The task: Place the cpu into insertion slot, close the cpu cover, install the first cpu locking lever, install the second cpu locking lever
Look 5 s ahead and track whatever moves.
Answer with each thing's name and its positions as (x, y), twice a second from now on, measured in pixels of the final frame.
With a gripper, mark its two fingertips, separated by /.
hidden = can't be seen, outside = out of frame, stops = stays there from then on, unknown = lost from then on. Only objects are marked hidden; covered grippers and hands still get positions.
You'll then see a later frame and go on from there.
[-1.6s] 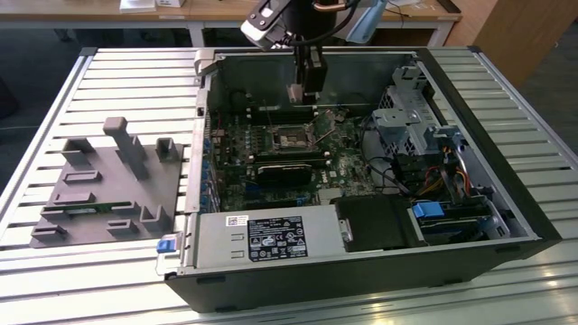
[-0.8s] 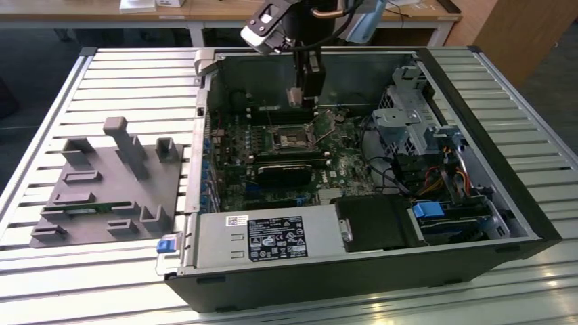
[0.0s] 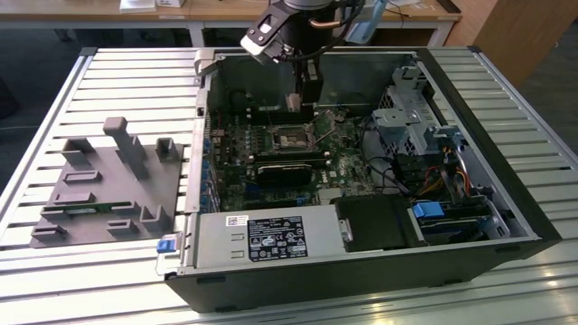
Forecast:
cpu chip: (300, 111) (300, 112) (300, 113) (300, 115) (299, 118) (298, 121) (297, 123) stops
gripper: (305, 119)/(301, 102) (305, 120)/(301, 103) (305, 121)/(301, 104) (304, 123)/(300, 106) (304, 126)/(300, 109) (303, 129)/(299, 112) (302, 130)/(298, 114) stops

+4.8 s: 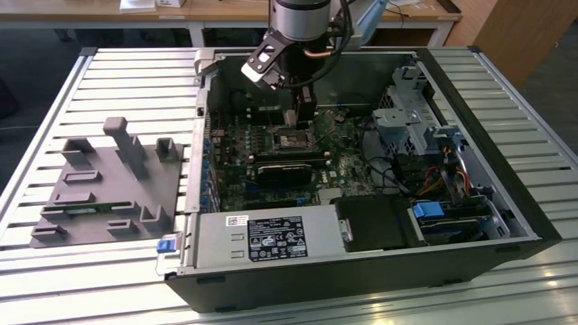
cpu chip: (296, 125) (296, 126) (296, 126) (296, 127) (296, 128) (296, 130) (295, 133) (294, 135) stops
gripper: (301, 134)/(297, 118) (301, 134)/(297, 118) (301, 135)/(297, 118) (301, 135)/(297, 119) (301, 136)/(297, 120) (301, 138)/(297, 122) (300, 141)/(297, 125) (298, 143)/(295, 127) stops

